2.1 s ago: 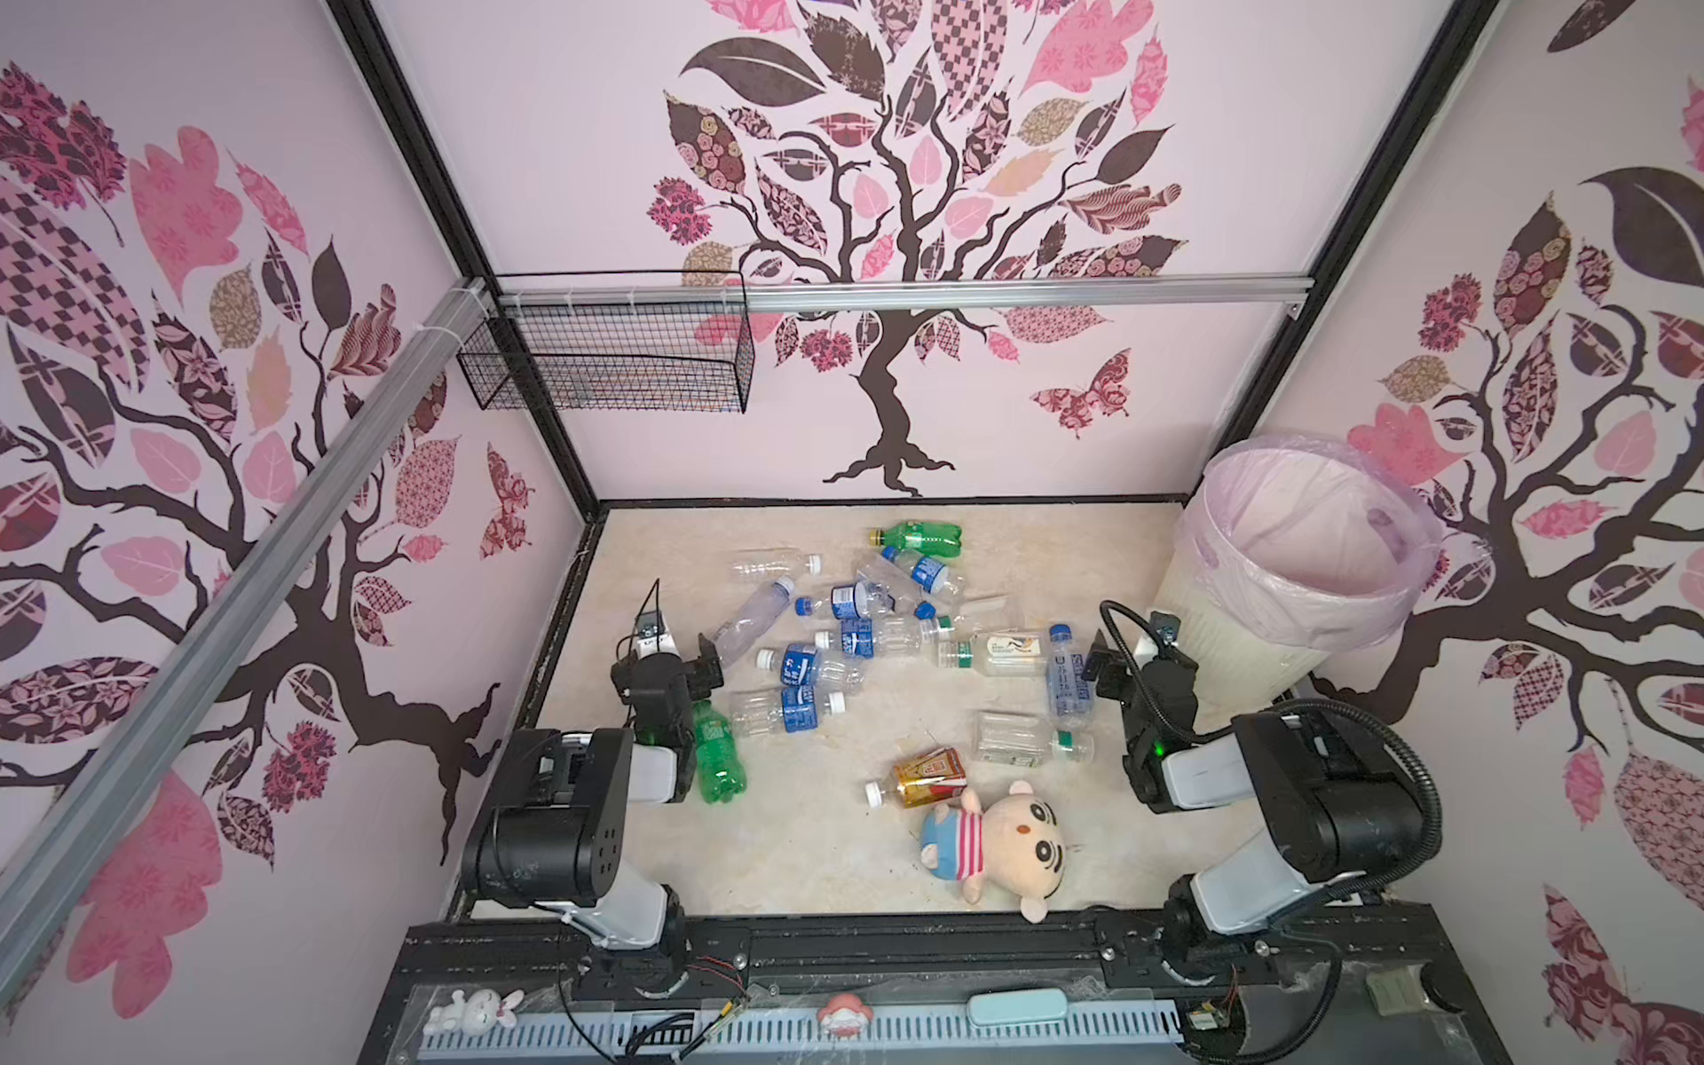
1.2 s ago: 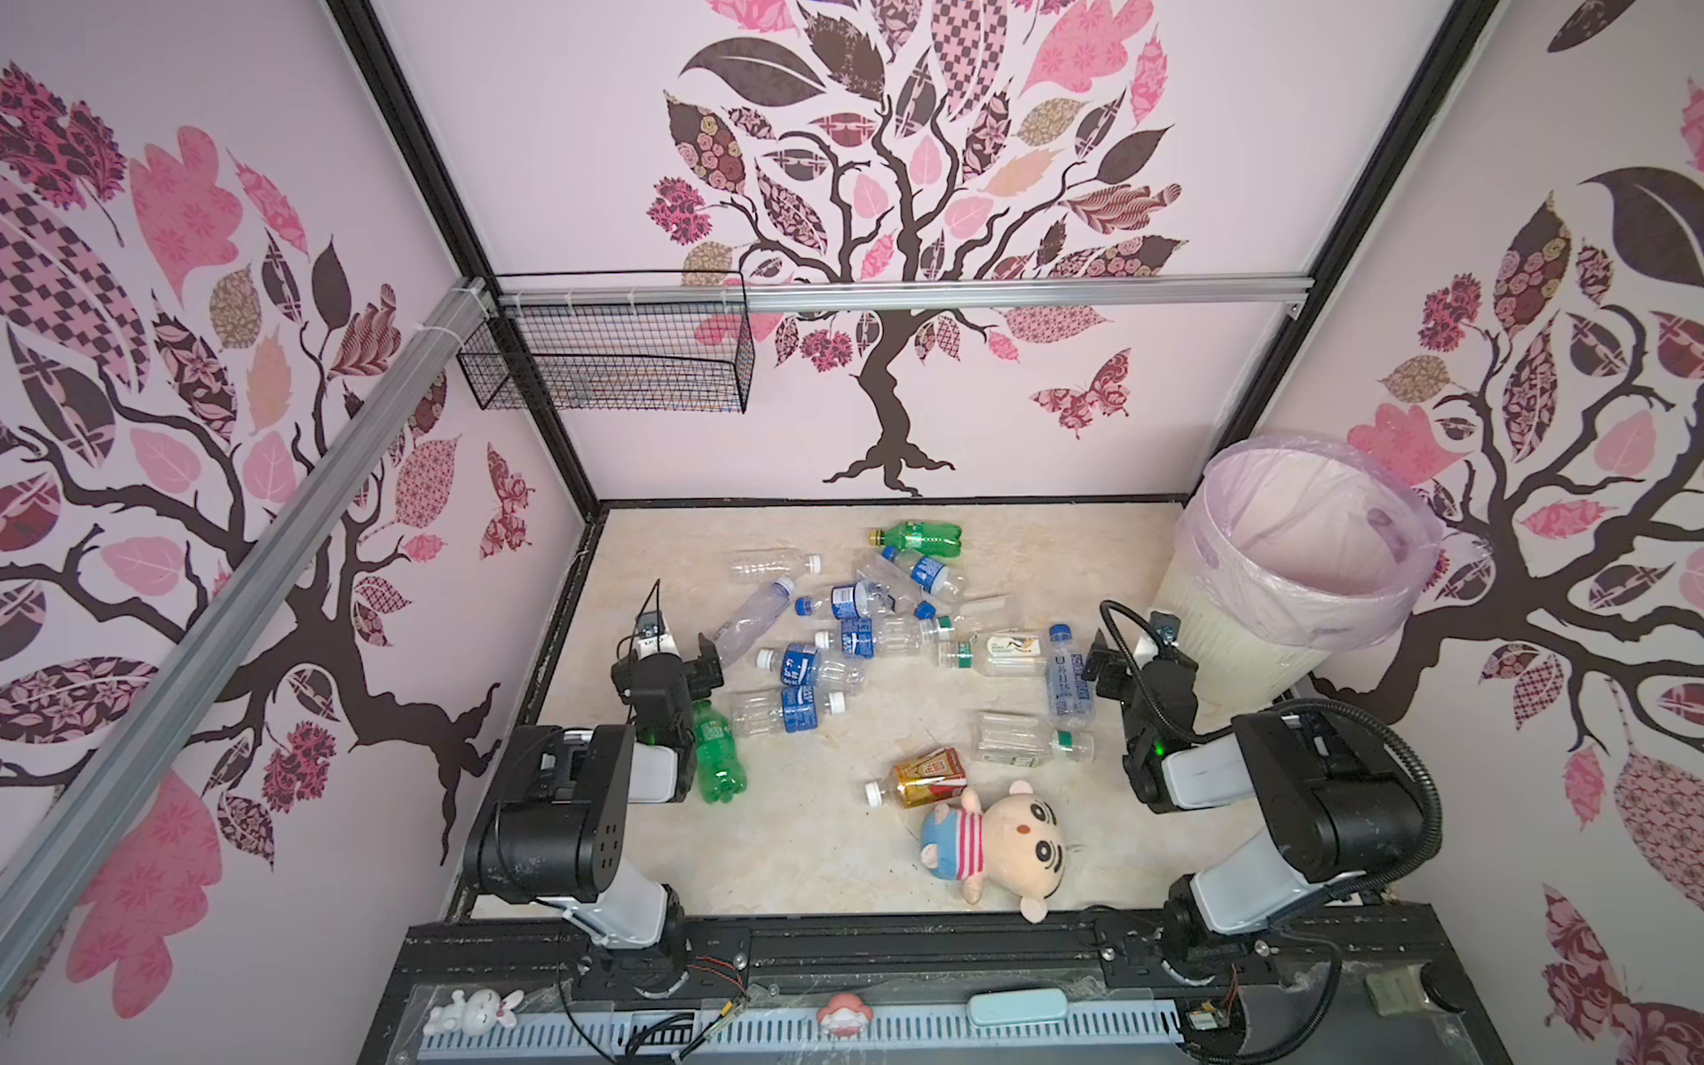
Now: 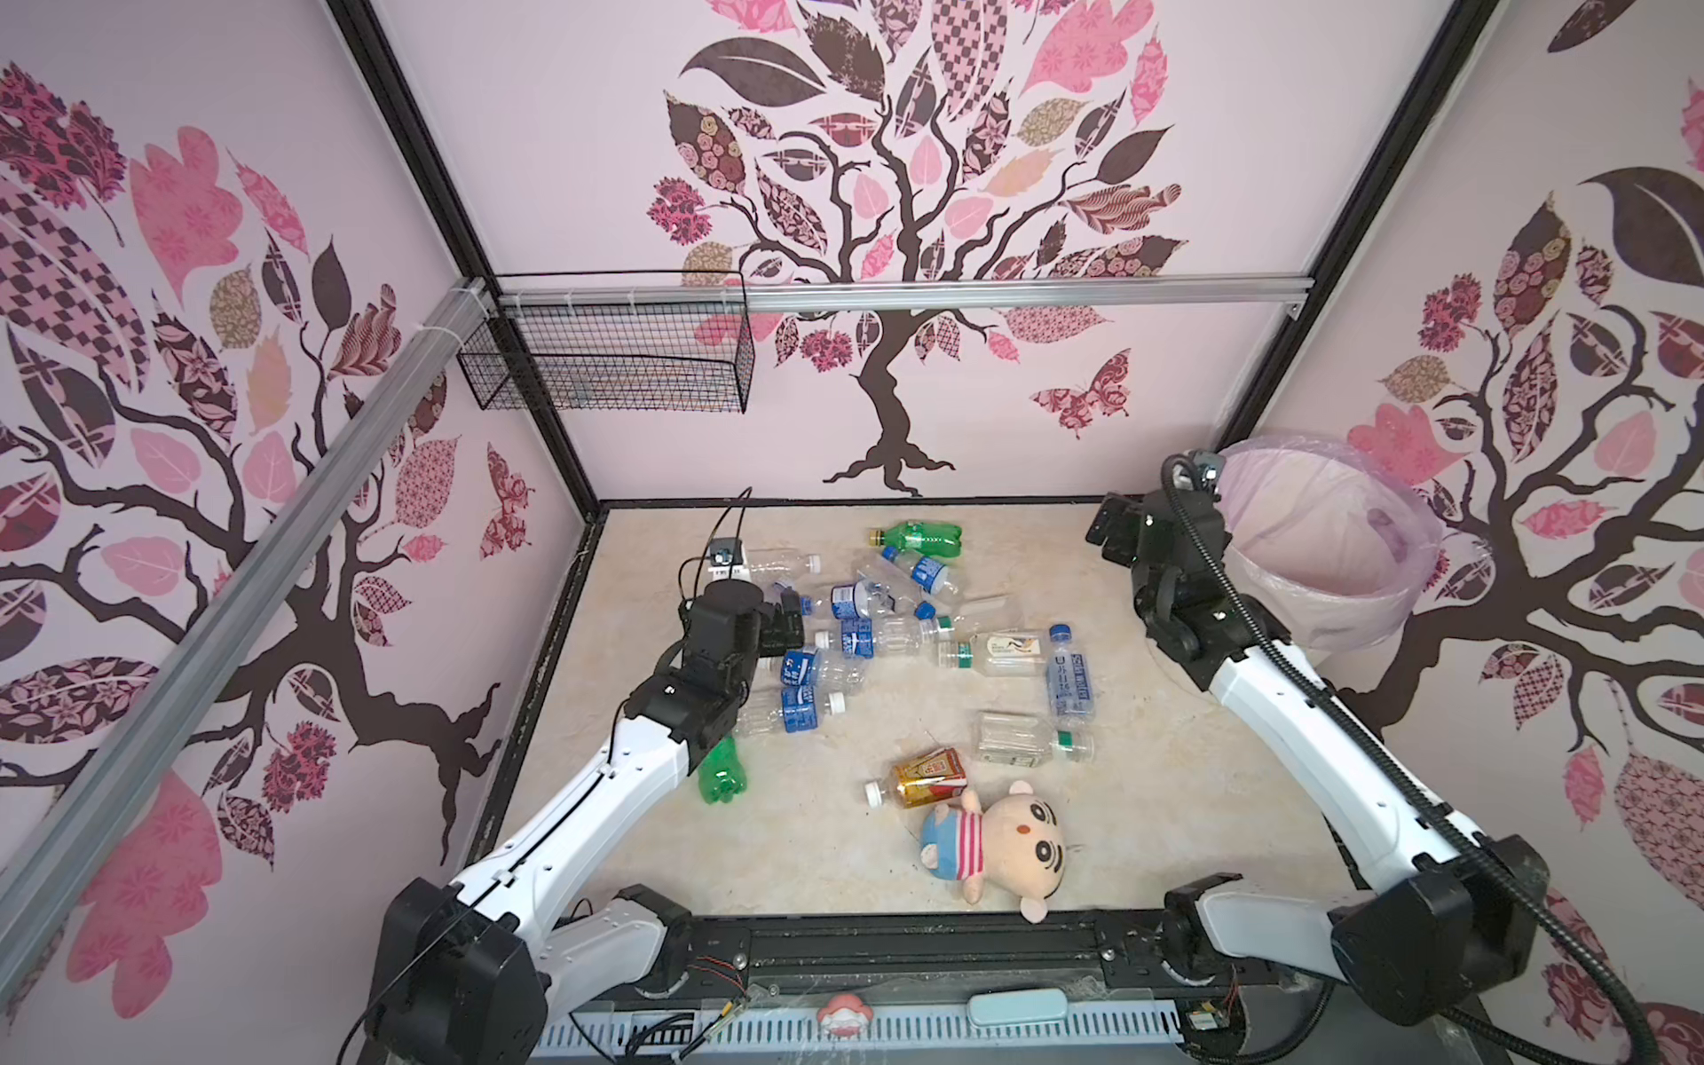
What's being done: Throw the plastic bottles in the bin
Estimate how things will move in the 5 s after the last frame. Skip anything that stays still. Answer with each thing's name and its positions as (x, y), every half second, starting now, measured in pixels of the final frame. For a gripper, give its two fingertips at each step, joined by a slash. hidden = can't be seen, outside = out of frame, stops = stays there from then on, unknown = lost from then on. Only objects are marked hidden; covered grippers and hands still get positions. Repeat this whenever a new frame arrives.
white bin with pink liner: (1291, 567) (1286, 572) (1286, 575) (1284, 575) (1260, 558) (1205, 524) (1119, 488) (1086, 482) stops
robot's left gripper: (721, 597)/(792, 592) (817, 553)/(891, 575) (863, 535)/(936, 562) (863, 534)/(934, 563) (857, 531)/(928, 562) (849, 523)/(922, 548) (830, 527)/(904, 549) (814, 525)/(889, 541) (792, 535)/(868, 541) (775, 534)/(852, 536) (734, 547)/(811, 539)
robot's right gripper: (1116, 496)/(1191, 522) (1189, 423)/(1268, 454) (1165, 464)/(1228, 485) (1176, 495)/(1209, 505) (1188, 486)/(1192, 487) (1141, 436)/(1145, 437) (1046, 427)/(1049, 427) (1005, 444)/(1008, 444) (985, 447)/(1010, 450) (976, 430)/(1036, 439) (988, 419)/(1053, 430)

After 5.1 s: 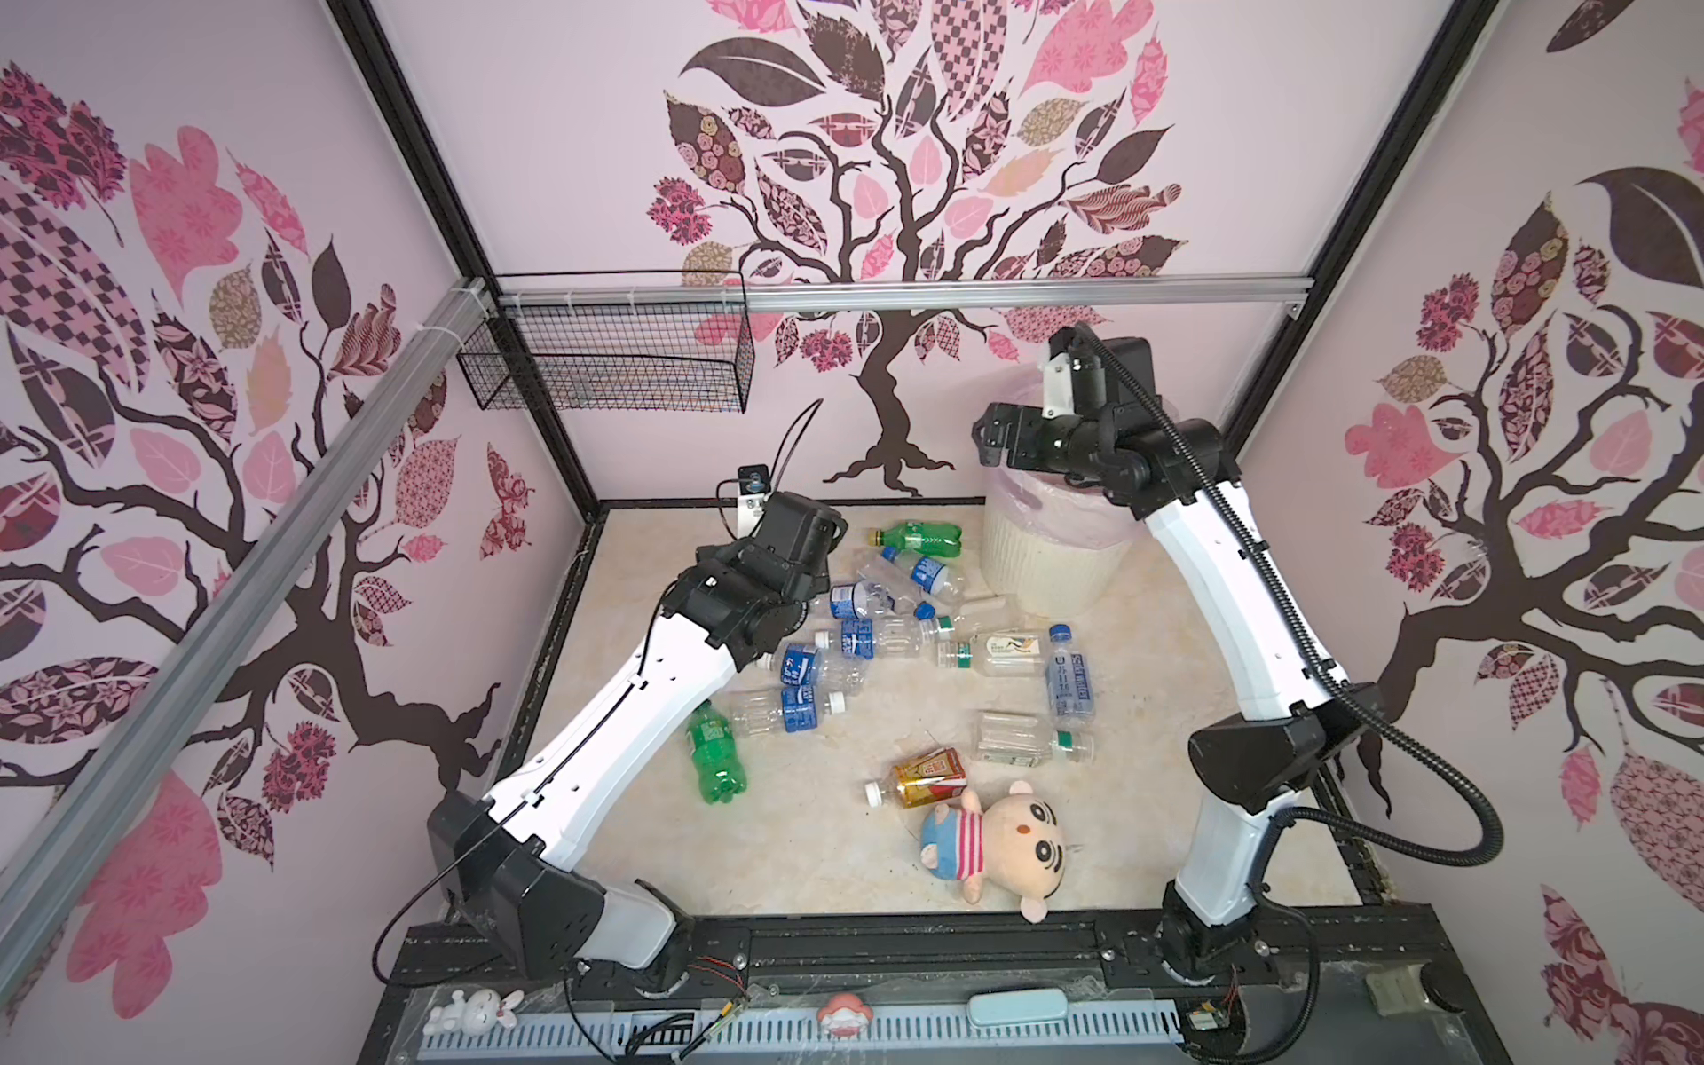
green bottle with yellow cap: (714, 748) (714, 748) (714, 748) (714, 748) (712, 748) (713, 745) (731, 726) (792, 684) (853, 641) (893, 616) (901, 618)
robot's left gripper: (723, 558)/(799, 548) (656, 663)/(725, 633) (649, 753)/(717, 719) (683, 768)/(740, 740) (686, 771)/(729, 746) (695, 771)/(730, 752) (714, 741)/(746, 723) (757, 661)/(787, 648) (832, 626)/(861, 620) (878, 630)/(907, 629) (891, 638)/(919, 638)
robot's right gripper: (971, 432)/(1038, 439) (855, 614)/(921, 580) (864, 660)/(930, 625) (870, 672)/(936, 638) (871, 671)/(937, 637) (872, 666)/(940, 639) (878, 613)/(948, 600) (891, 564)/(958, 566) (891, 551)/(953, 560) (894, 546)/(940, 555) (894, 548)/(918, 554)

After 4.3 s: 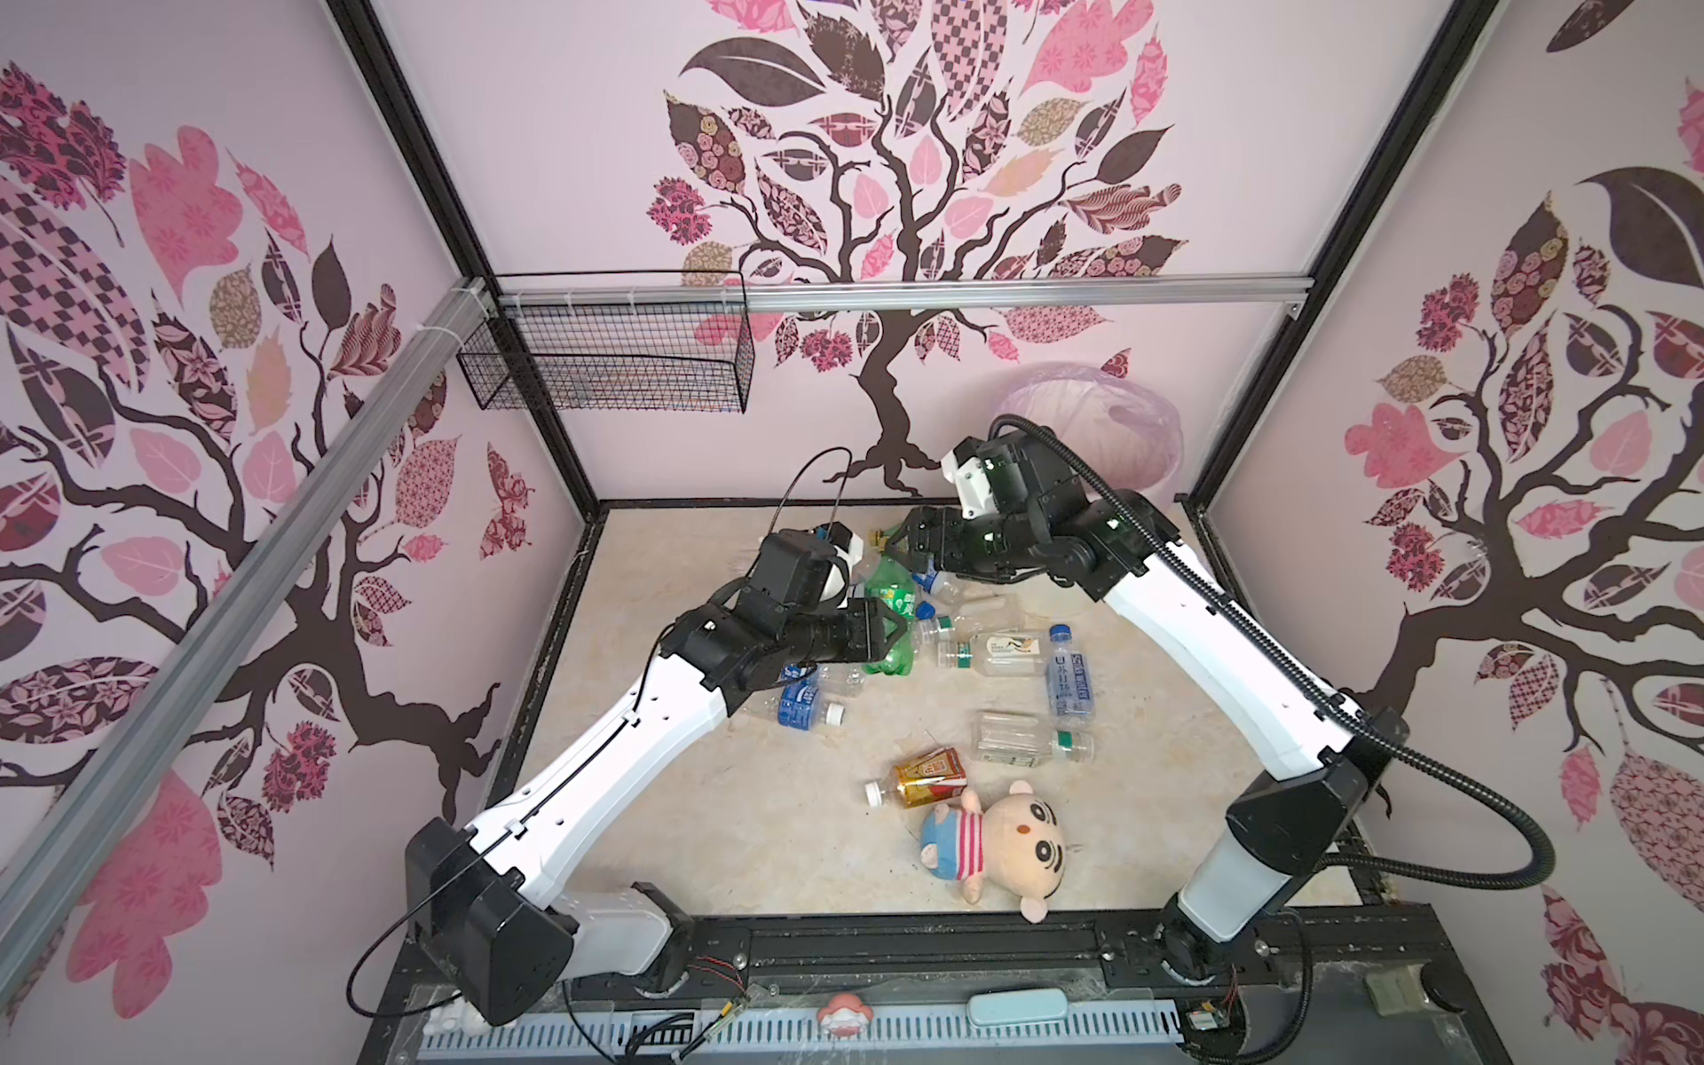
green bottle with yellow cap: (889, 615) (898, 617) (906, 619) (933, 590) (1030, 453) (1087, 418) (1081, 464) hidden hidden (1076, 487) (1076, 487)
robot's left gripper: (875, 629)/(904, 628) (885, 633)/(913, 633) (888, 642)/(916, 642) (885, 608)/(938, 610) (885, 547)/(955, 549) (884, 527)/(957, 523) (878, 532)/(951, 528) (838, 552)/(911, 547) (784, 585)/(856, 574) (754, 624)/(824, 612) (729, 654)/(794, 627)
robot's right gripper: (889, 547)/(942, 557) (892, 547)/(928, 556) (895, 553)/(914, 558) (923, 519)/(943, 521) (1047, 371)/(1073, 375) (1170, 259)/(1199, 269) (1076, 331)/(1156, 350) (1033, 434)/(1109, 445) (955, 595)/(1024, 595) (938, 641)/(1001, 645) (920, 635)/(983, 639)

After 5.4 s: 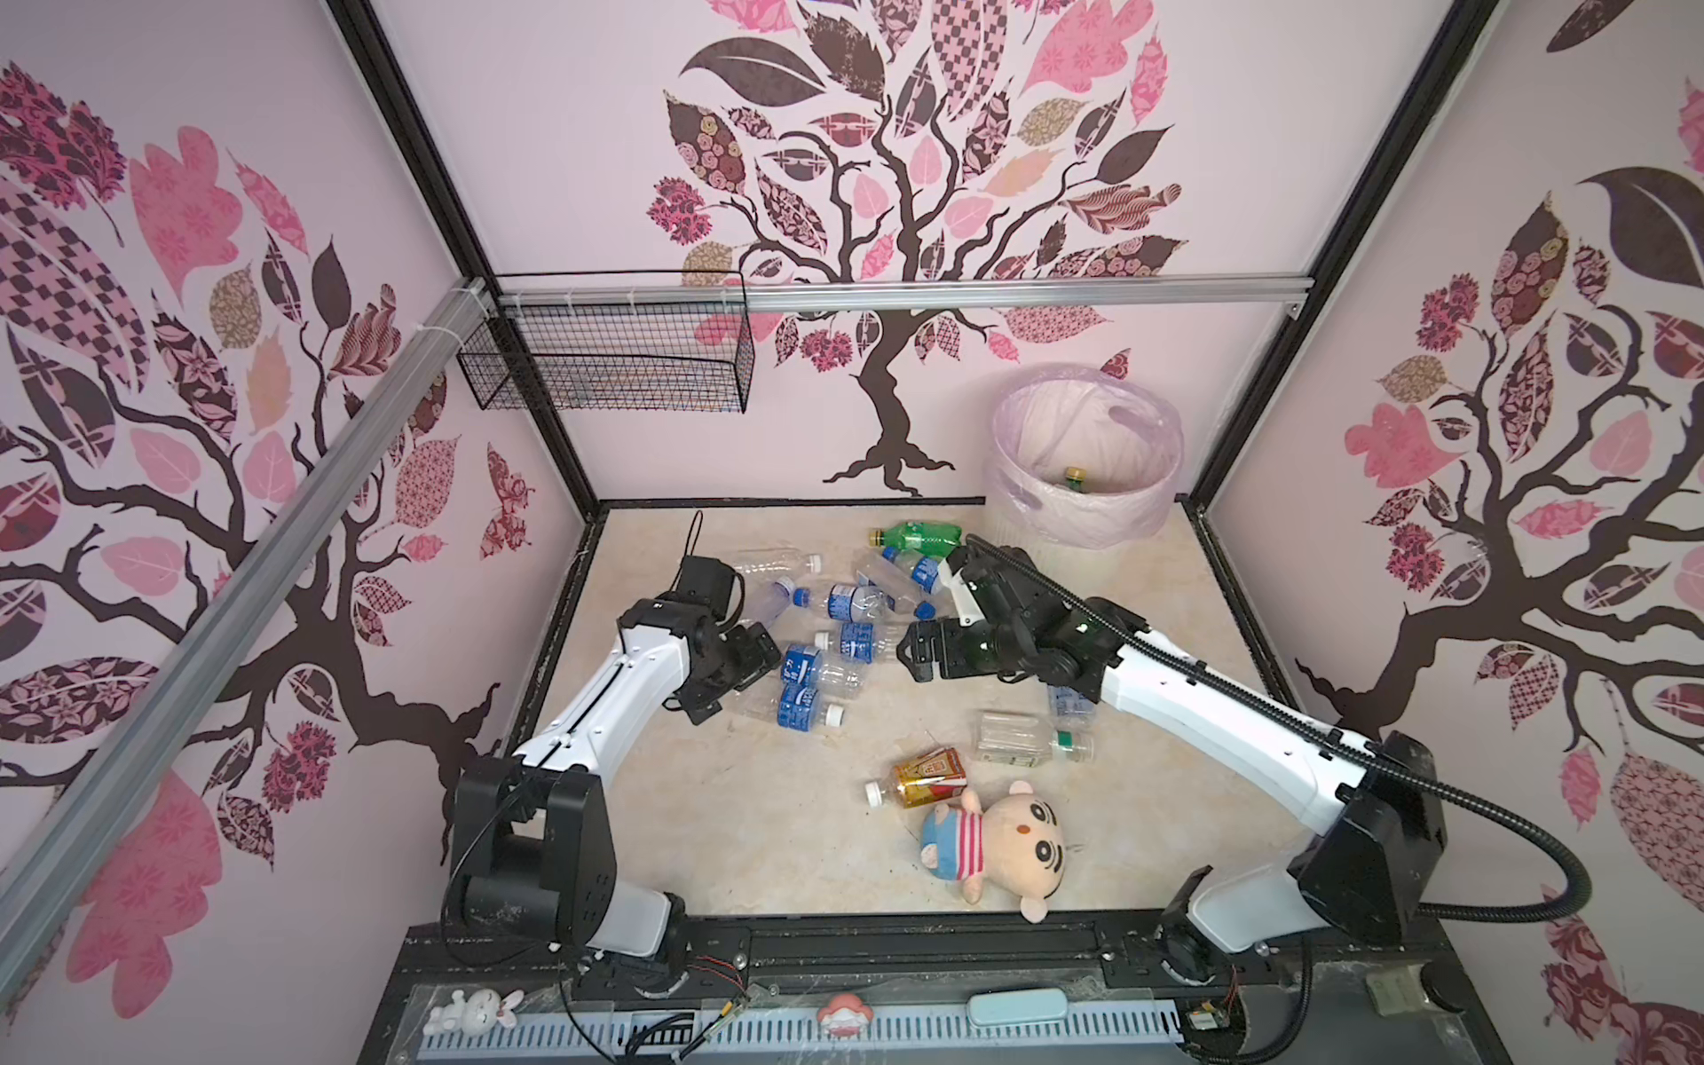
blue-label bottle with white cap: (785, 703) (785, 703) (779, 707) (772, 712) (792, 686) (829, 641) (866, 596) (884, 569) (887, 559) (944, 503) (1004, 457)
robot's left gripper: (721, 705)/(776, 665) (746, 717)/(790, 673) (751, 725)/(788, 687) (752, 723)/(781, 695) (756, 691)/(785, 664) (815, 596)/(841, 568) (869, 572)/(896, 542) (876, 572)/(903, 539) (875, 567)/(903, 530) (855, 533)/(892, 473) (889, 482)/(927, 421)
robot's right gripper: (897, 654)/(958, 648) (894, 657)/(954, 649) (900, 652)/(961, 644) (899, 658)/(960, 651) (918, 662)/(980, 656) (908, 594)/(971, 585) (893, 569)/(955, 558) (885, 579)/(935, 571) (880, 582)/(919, 576) (916, 552)/(954, 552) (1012, 414)/(1060, 422)

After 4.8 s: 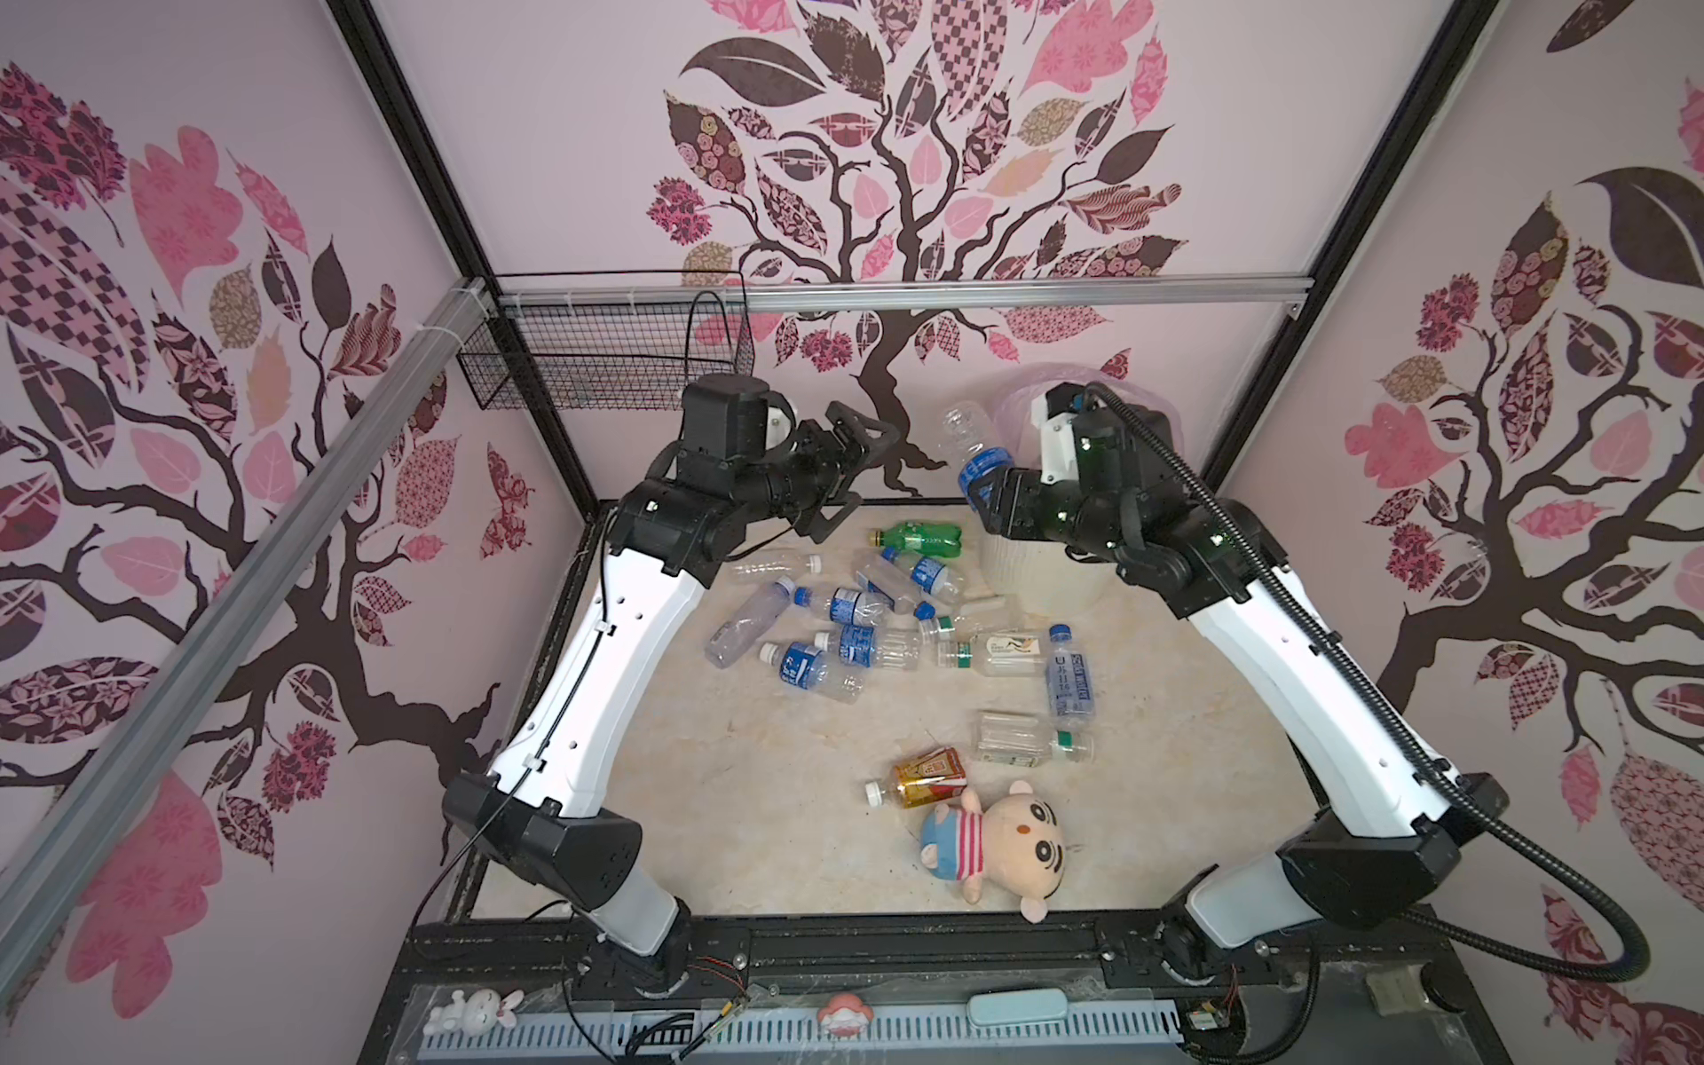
blue-label bottle with white cap: (983, 463) (1037, 447) (1092, 431) hidden hidden hidden hidden hidden hidden hidden hidden
robot's left gripper: (861, 496)/(897, 434) (917, 463)/(956, 402) (897, 493)/(937, 434) (866, 519)/(901, 458) (831, 543)/(871, 483) (737, 588)/(788, 540) (697, 614)/(752, 578) (693, 618)/(753, 596) (694, 636)/(751, 619) (707, 643)/(760, 626) (721, 643)/(769, 629)
robot's right gripper: (972, 487)/(1015, 490) (1101, 331)/(1156, 348) (1084, 348)/(1152, 381) (1064, 420)/(1134, 453) (1004, 454)/(1077, 474) (967, 568)/(1036, 573) (913, 621)/(977, 600) (880, 637)/(942, 613) (848, 617)/(909, 593) stops

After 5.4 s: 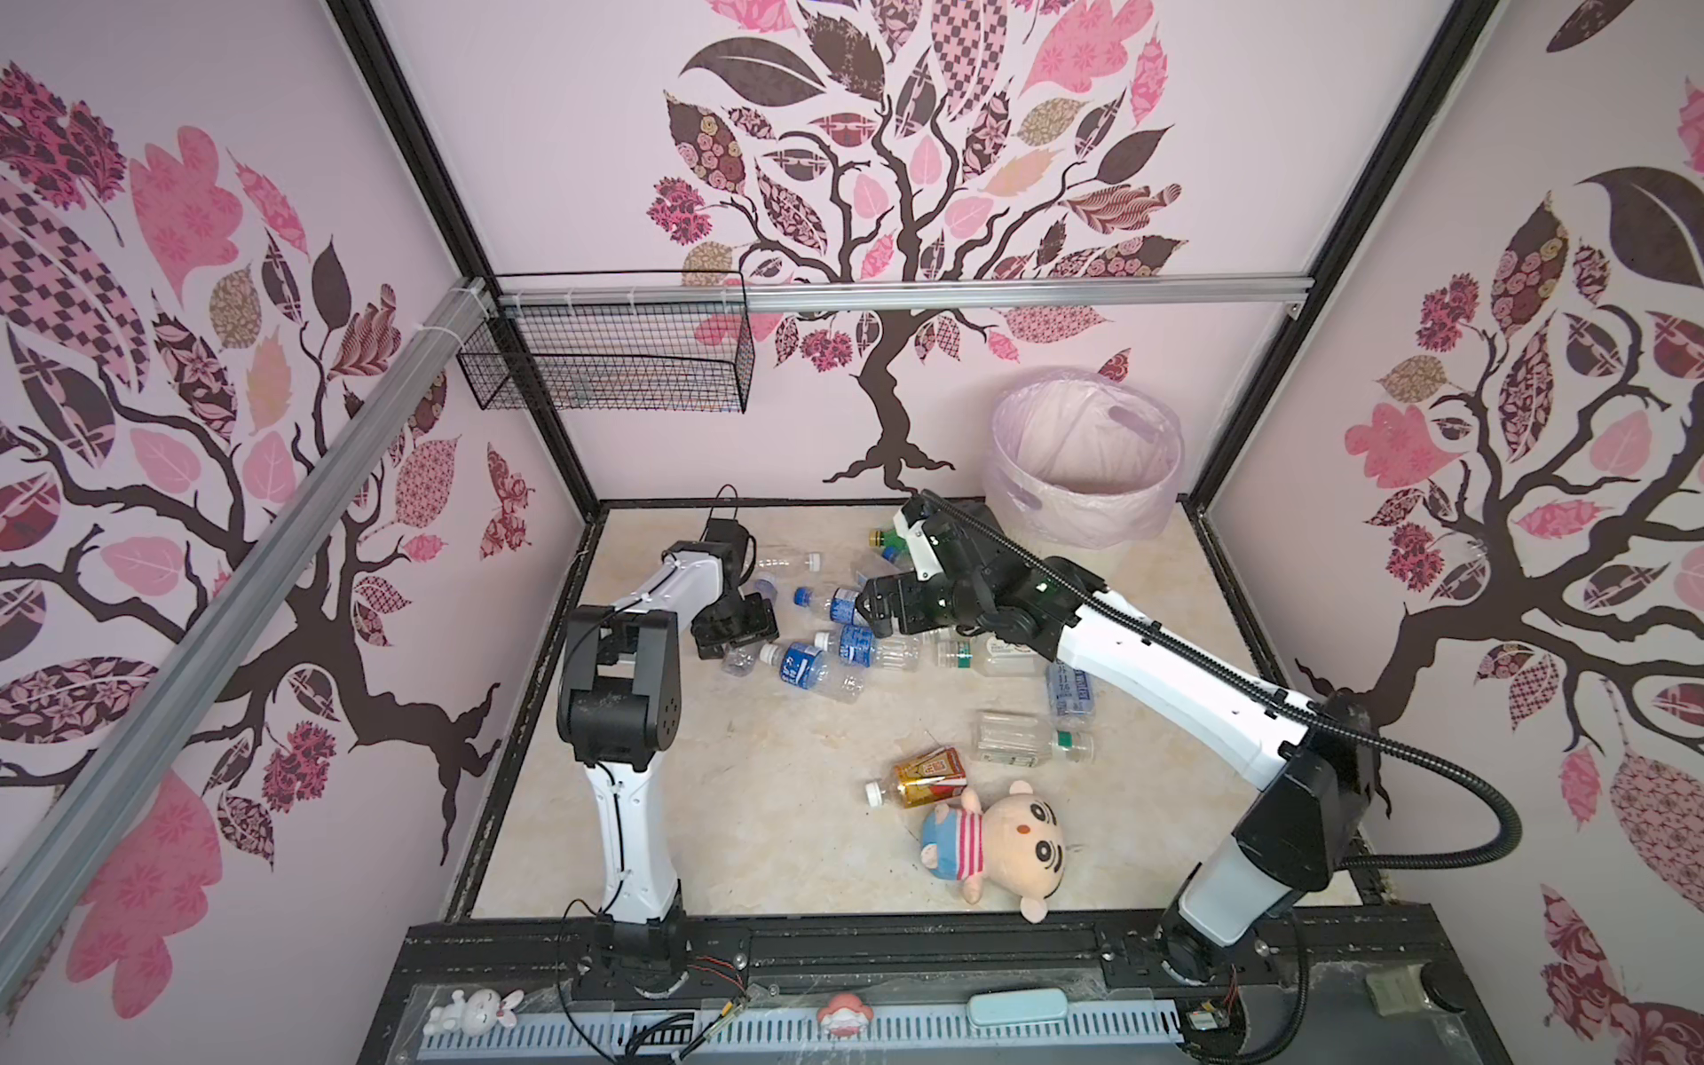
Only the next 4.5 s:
tall clear bluish bottle: (751, 623) (745, 623) (762, 607) (824, 583) (876, 579) (911, 561) (924, 555) (926, 548) (991, 487) (1070, 387)
robot's left gripper: (724, 653)/(768, 639) (732, 657)/(764, 647) (753, 632)/(783, 622) (831, 625)/(864, 620) (870, 635)/(905, 634) (907, 608)/(942, 608) (917, 605)/(952, 606) (907, 601)/(953, 602) (889, 587)/(957, 590) (942, 514)/(1017, 519)
robot's right gripper: (859, 603)/(920, 591) (866, 595)/(927, 587) (875, 588)/(937, 582) (909, 541)/(975, 547) (922, 535)/(982, 545) (908, 536)/(965, 546) (905, 538)/(946, 546) (918, 532)/(947, 538) (983, 460)/(1008, 468) (1065, 356)/(1095, 368)

